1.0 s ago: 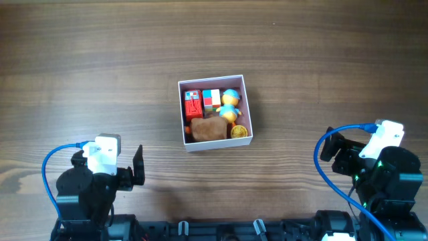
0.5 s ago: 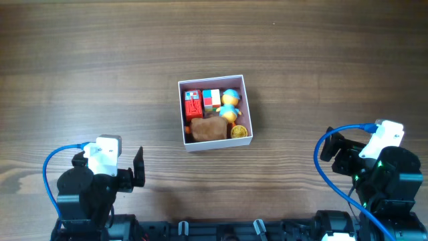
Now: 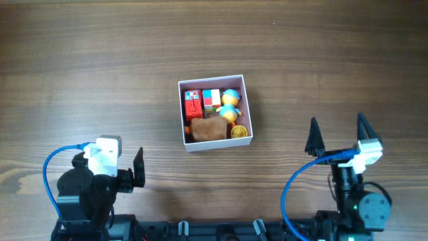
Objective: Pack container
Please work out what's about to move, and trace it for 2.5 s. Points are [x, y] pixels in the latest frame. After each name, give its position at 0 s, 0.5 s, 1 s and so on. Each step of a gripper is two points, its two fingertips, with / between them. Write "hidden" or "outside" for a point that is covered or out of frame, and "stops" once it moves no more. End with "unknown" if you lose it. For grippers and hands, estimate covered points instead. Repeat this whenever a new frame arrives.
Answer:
robot's left gripper: [101, 145]/[141, 149] [101, 145]/[141, 149] [106, 146]/[145, 153] [117, 127]/[150, 129] [113, 129]/[144, 126] [113, 129]/[145, 126]
robot's right gripper: [314, 118]/[355, 113] [302, 124]/[338, 120] stops

